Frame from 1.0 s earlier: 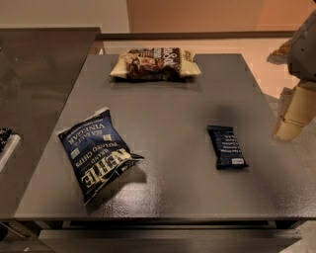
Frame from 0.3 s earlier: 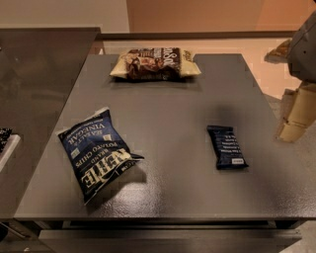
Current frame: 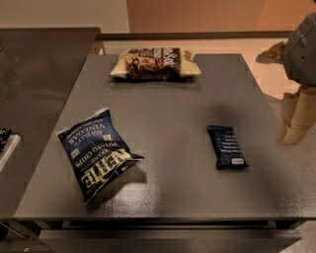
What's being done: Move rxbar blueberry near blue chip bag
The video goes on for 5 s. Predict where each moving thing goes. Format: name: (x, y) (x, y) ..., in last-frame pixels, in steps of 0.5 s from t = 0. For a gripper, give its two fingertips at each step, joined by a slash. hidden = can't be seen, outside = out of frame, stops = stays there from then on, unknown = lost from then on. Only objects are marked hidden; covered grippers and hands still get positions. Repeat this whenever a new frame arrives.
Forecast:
blue RXBAR snack bar: (227, 148) (227, 148) (227, 148) (227, 148) (227, 148) (227, 148) (227, 148) (228, 148) (231, 149) (234, 147) (230, 142)
robot gripper: (256, 60)/(284, 143) (242, 65)/(289, 147) (225, 74)/(290, 147) (217, 89)/(288, 150) (209, 105)/(285, 154) (203, 119)/(282, 159) (201, 131)/(276, 165) (203, 142)/(269, 169) (213, 148)/(263, 167) (219, 150)/(254, 164) (216, 146)/(244, 160)

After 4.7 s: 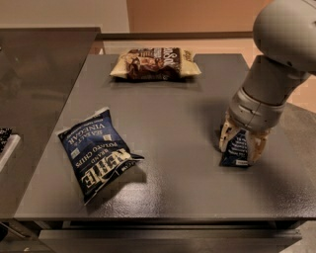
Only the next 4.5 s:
blue RXBAR snack bar: (236, 146) (228, 141) (220, 135) (201, 135) (181, 134) (168, 131) (154, 128) (144, 127) (141, 130) (139, 132)
robot gripper: (222, 150)/(251, 164) (213, 144)/(240, 158) (205, 137)/(229, 152) (186, 136)/(210, 151) (167, 135)/(191, 150) (154, 131)/(177, 146) (140, 128)/(164, 142) (127, 121)/(156, 139) (116, 109)/(160, 141) (108, 101)/(163, 141)

